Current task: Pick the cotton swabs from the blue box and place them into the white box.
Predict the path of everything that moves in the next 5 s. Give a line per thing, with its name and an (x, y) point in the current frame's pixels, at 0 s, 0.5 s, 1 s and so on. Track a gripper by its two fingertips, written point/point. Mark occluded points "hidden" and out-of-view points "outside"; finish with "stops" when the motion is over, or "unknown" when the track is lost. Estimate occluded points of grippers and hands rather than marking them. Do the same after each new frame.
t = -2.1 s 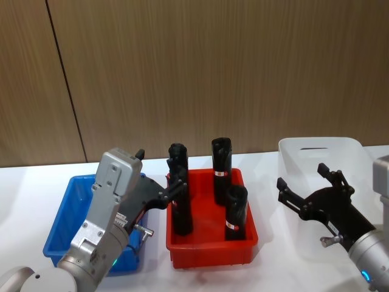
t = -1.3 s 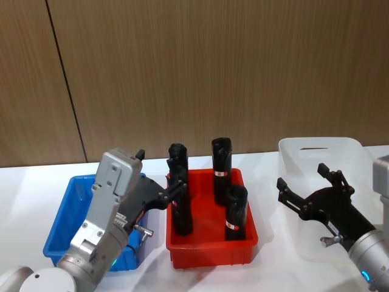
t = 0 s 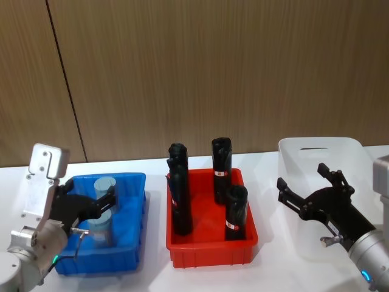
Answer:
cotton swab jar with blue lid: (101, 228) (101, 228) (101, 228) (101, 228) (101, 228) (101, 228) (101, 228) (101, 226) (102, 216) (112, 203) (133, 201)
robot's left gripper: (71, 186)/(109, 193) (65, 201)/(102, 205) (80, 205)/(115, 209) (85, 208)/(119, 213) (83, 211)/(117, 216) (82, 215)/(115, 220) (84, 218)/(116, 223) (91, 218)/(113, 222) (89, 208)/(111, 213) (101, 189)/(123, 198) (122, 182)/(143, 195)

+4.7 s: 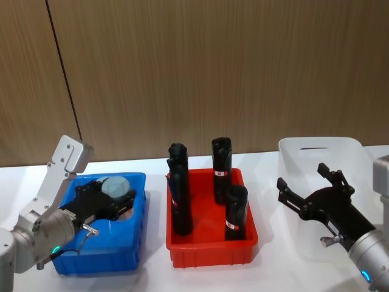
cotton swab jar with blue lid: (119, 198) (142, 204) (165, 210) (184, 215) stops
robot's left gripper: (108, 185)/(129, 196) (133, 183)/(153, 197) (161, 187)/(177, 204) (183, 195)/(195, 216) (184, 193)/(195, 215) stops
robot's right gripper: (279, 180)/(318, 166) (279, 180)/(318, 165) (279, 180)/(318, 166) (279, 180)/(319, 165) (279, 180)/(318, 165) (269, 184)/(306, 167) (247, 199)/(279, 175) (227, 220)/(252, 189) (206, 246)/(224, 208) (193, 248)/(209, 209) (190, 241)/(207, 204)

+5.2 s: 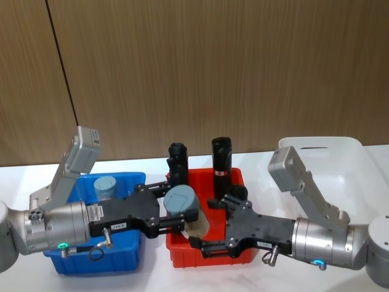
cotton swab jar with blue lid: (187, 213) (187, 213) (187, 213) (186, 212) (189, 213) (190, 214) (206, 205) (249, 180) (289, 159) (313, 157) (324, 186)
robot's right gripper: (190, 240)/(207, 203) (186, 241)/(204, 204) (182, 236)/(200, 201) (180, 231)/(194, 204) (180, 231)/(193, 207) (181, 231)/(193, 208) (194, 222)/(207, 201) (236, 195)/(251, 178) (280, 166)/(297, 153) (302, 164)/(321, 154) (308, 179)/(329, 170)

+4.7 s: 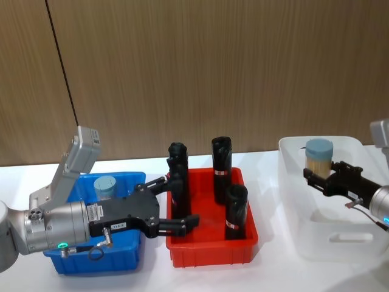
cotton swab jar with blue lid: (318, 161) (328, 203) (334, 229) (334, 229) (334, 229) hidden hidden hidden hidden hidden hidden
robot's left gripper: (180, 186)/(196, 220) (180, 186)/(196, 220) (180, 186)/(198, 218) (178, 180)/(201, 210) (173, 174)/(200, 202) (165, 168)/(197, 193) (156, 162)/(191, 184) (143, 156)/(182, 175) (140, 155)/(180, 173) stops
robot's right gripper: (305, 170)/(323, 161) (308, 182)/(334, 172) (308, 183)/(337, 172) (298, 185)/(328, 172) (288, 185)/(320, 171) (281, 183)/(317, 169) (279, 180)/(318, 166) (279, 180)/(319, 165) (279, 180)/(319, 165) (279, 180)/(318, 165) (276, 183)/(314, 168)

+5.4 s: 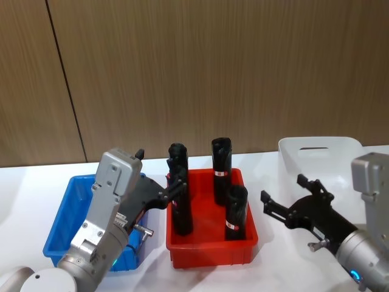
black roll with red label: (236, 213) (236, 213) (236, 213) (236, 213) (235, 212) (240, 199) (256, 167) (275, 141) (305, 136) (324, 149) (333, 163)
robot's right gripper: (261, 193)/(296, 177) (242, 203)/(273, 186) (231, 209)/(259, 192) (223, 208)/(251, 192) (222, 202)/(239, 192) (223, 194)/(235, 187) (235, 154)/(246, 148) (270, 116)/(283, 110) (299, 112)/(312, 107) (318, 128)/(331, 124) (325, 141)/(345, 137)

